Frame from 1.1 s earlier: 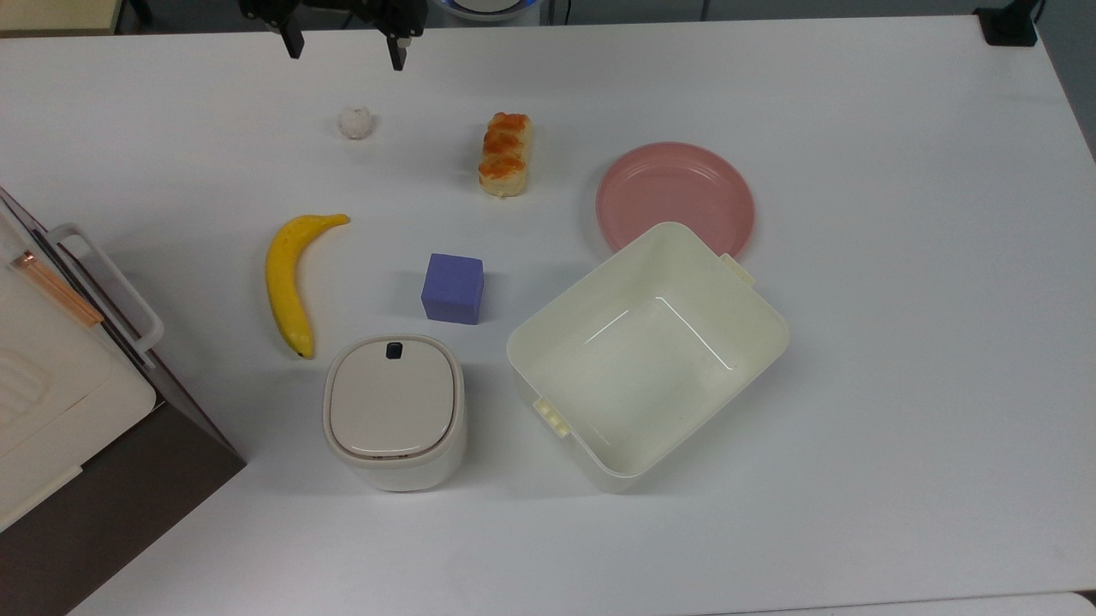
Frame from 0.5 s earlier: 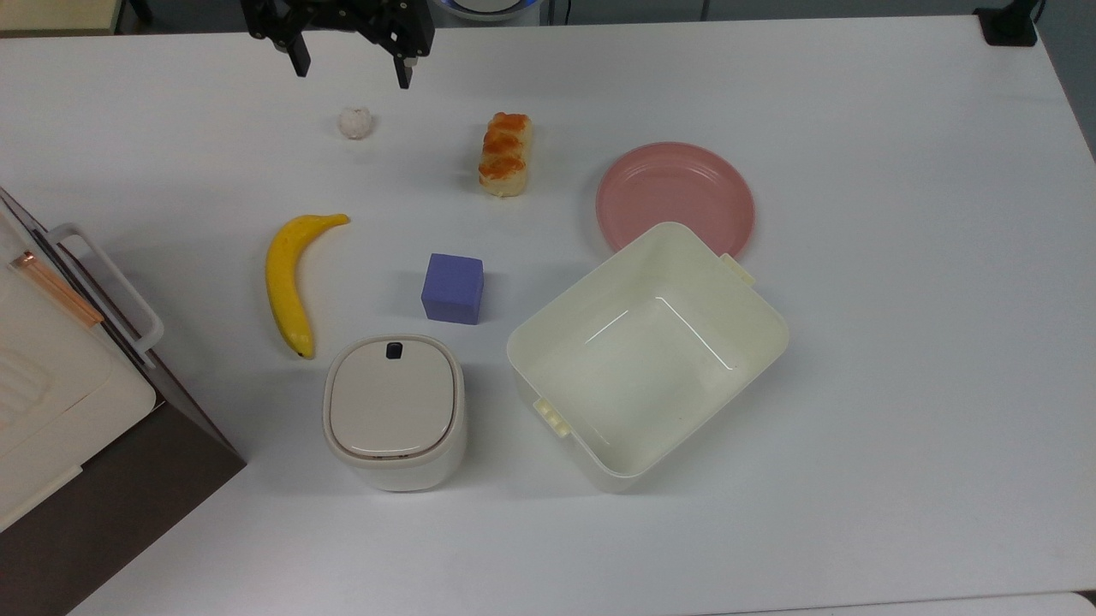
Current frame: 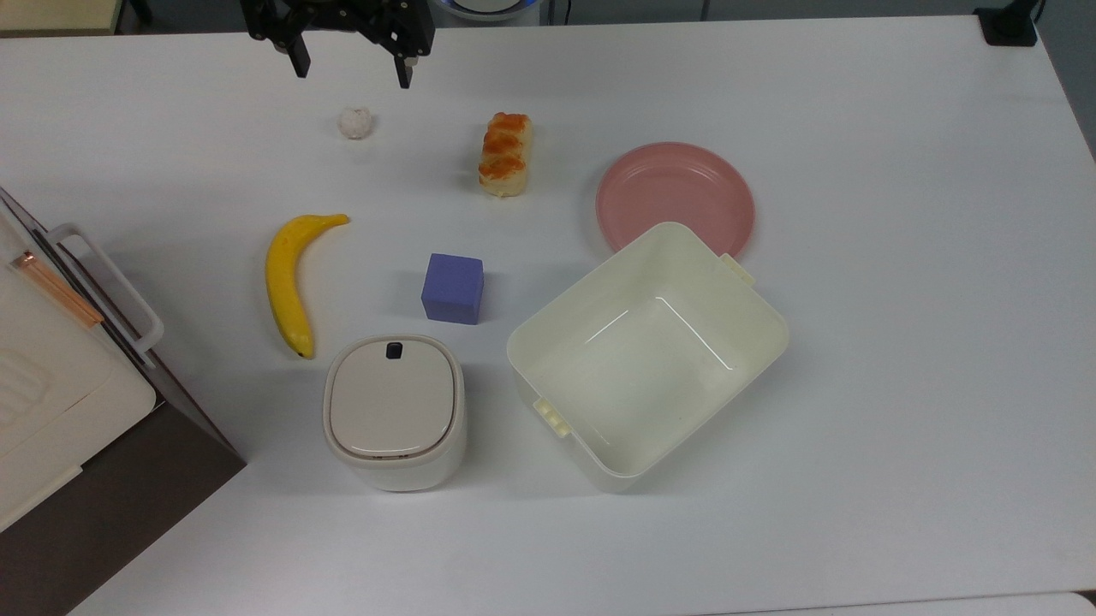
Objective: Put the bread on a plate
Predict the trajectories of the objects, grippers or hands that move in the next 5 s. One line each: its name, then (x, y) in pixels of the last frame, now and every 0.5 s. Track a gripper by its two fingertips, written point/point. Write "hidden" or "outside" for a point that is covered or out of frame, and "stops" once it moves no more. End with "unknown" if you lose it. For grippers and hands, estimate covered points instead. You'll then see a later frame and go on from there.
golden bread roll: (505, 154) (505, 154) (505, 154) (505, 154) (505, 154) (505, 154) (505, 154) (505, 154) (503, 154) (494, 155) (476, 151)
gripper: (309, 70)/(403, 80) (310, 72)/(404, 79) (324, 75)/(418, 80) (331, 79)/(424, 84) (360, 91)/(447, 93) (405, 103)/(481, 101) (457, 138)/(532, 144) (460, 136)/(529, 141) (469, 141)/(535, 144) (484, 153)/(509, 155) (470, 145)/(482, 145)

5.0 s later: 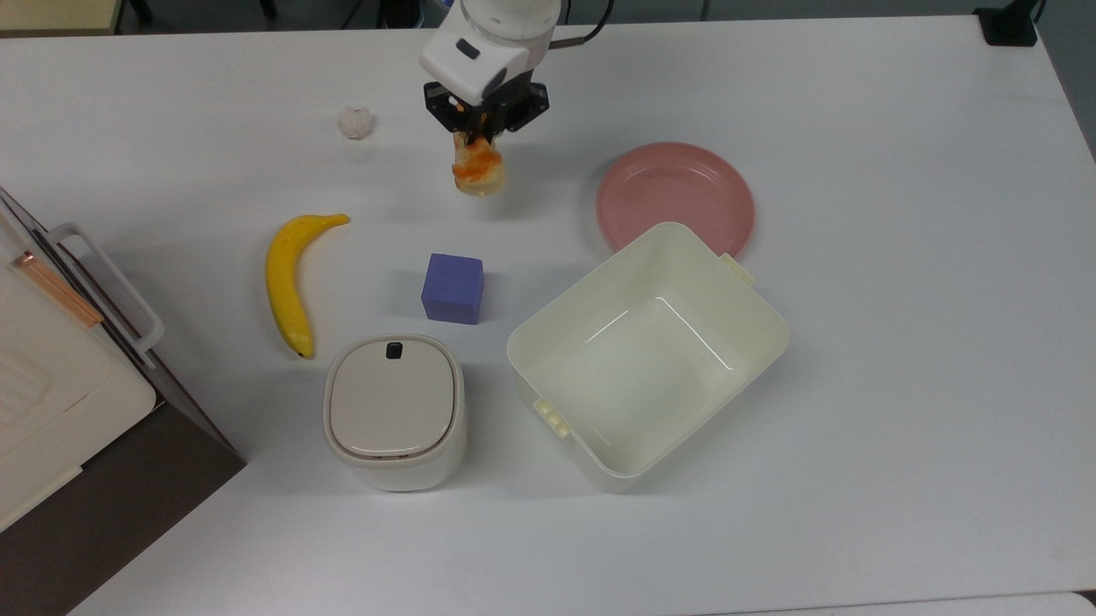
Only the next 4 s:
golden bread roll: (476, 151) (562, 153) (656, 157) (669, 192) (650, 195) stops
gripper: (471, 144)/(482, 144) (558, 143)/(565, 143) (653, 147)/(661, 147) (667, 183)/(692, 182) (614, 166)/(673, 156) (502, 152)/(557, 122) (394, 113)/(480, 106) (299, 80)/(394, 97) (321, 55)/(416, 70)

